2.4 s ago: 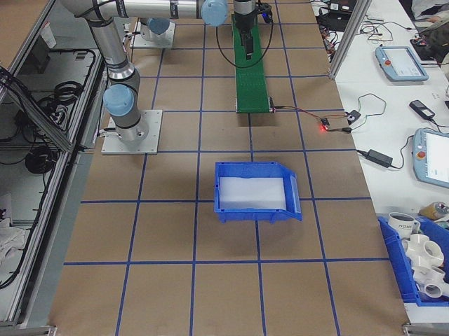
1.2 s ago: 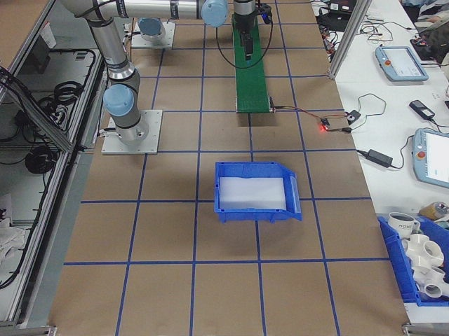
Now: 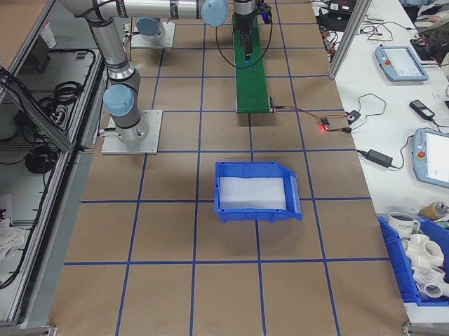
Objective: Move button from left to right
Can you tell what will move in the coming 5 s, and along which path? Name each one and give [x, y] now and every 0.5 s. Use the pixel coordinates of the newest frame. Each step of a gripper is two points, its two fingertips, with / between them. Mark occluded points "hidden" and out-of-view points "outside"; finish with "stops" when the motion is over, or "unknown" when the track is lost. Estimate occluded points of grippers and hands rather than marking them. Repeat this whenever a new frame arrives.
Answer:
white button with green cap: hidden hidden hidden [251, 62] [252, 71] [253, 79] [255, 82] [258, 85] [258, 98] [254, 126] [251, 154]
black robot gripper: [248, 60]/[248, 55] [253, 64]/[253, 59] [258, 68]/[258, 63] [263, 72]/[262, 67] [262, 79]/[261, 74] [260, 85]/[260, 80] [261, 88]/[261, 83] [262, 90]/[262, 85] [262, 104]/[261, 99] [259, 133]/[258, 127] [255, 161]/[255, 156]

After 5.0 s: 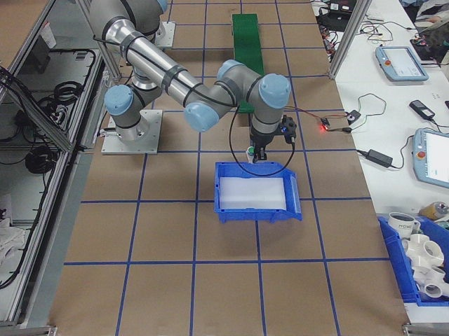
white button with green cap: [251, 154] [255, 172] [258, 186] [256, 189] stops
black robot gripper: [255, 162]/[255, 156] [260, 180]/[260, 175] [263, 194]/[263, 188] [262, 196]/[261, 190] [260, 191]/[260, 184] [259, 179]/[258, 173] [257, 157]/[256, 151] [254, 116]/[254, 110] [251, 76]/[251, 70] [249, 53]/[249, 48] [248, 54]/[248, 49]

